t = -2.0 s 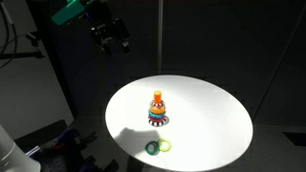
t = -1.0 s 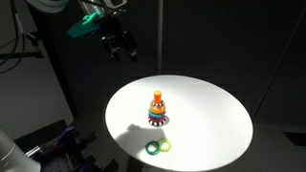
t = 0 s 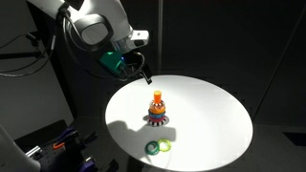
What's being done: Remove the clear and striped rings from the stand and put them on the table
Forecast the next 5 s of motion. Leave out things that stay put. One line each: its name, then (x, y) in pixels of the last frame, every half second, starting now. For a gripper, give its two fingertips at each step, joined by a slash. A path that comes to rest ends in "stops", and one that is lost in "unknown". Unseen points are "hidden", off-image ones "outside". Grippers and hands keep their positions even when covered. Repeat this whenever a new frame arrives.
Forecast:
black and white striped ring: (157, 104) (157, 104) (157, 104) (157, 104) (157, 104) (157, 104) (157, 104) (157, 104) (158, 103) (158, 99) (157, 93)
clear ring: (157, 106) (157, 106) (157, 106) (157, 106) (157, 106) (157, 106) (157, 106) (157, 106) (158, 105) (158, 101) (157, 95)
gripper: (149, 83)/(139, 77) (151, 85)/(141, 77) (154, 87)/(144, 80) (156, 95)/(147, 87) (155, 100)/(146, 91) (159, 105)/(151, 96) (161, 108)/(153, 99) (160, 109)/(153, 99) (160, 110)/(153, 100) (162, 106)/(155, 97) (161, 99)/(153, 90)

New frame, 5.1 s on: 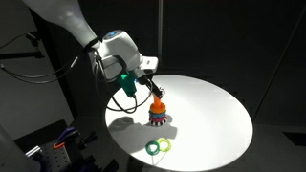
black and white striped ring: (157, 91) (154, 85) (150, 84) (147, 89) (144, 96) (140, 103) (136, 110) (135, 116) (139, 120) (143, 123) (143, 123)
clear ring: (157, 93) (154, 87) (150, 86) (147, 91) (144, 98) (139, 104) (134, 111) (132, 116) (133, 117) (135, 118) (135, 119)
gripper: (160, 98)/(152, 89) (157, 92)/(149, 84) (153, 90)/(145, 83) (149, 95)/(142, 87) (147, 102)/(140, 93) (142, 113)/(136, 103) (136, 120)/(130, 109) (132, 123)/(126, 112) (134, 124)/(128, 113) (138, 124)/(132, 113) (138, 124)/(131, 114)

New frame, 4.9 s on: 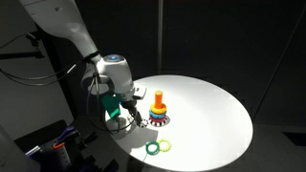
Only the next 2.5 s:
clear ring: (135, 119) (133, 119) (131, 120) (128, 124) (126, 126) (126, 127)
gripper: (138, 124)/(131, 114) (137, 123)/(130, 113) (135, 124)/(128, 115) (134, 125)/(127, 116) (133, 128)/(125, 118) (137, 124)/(127, 116)

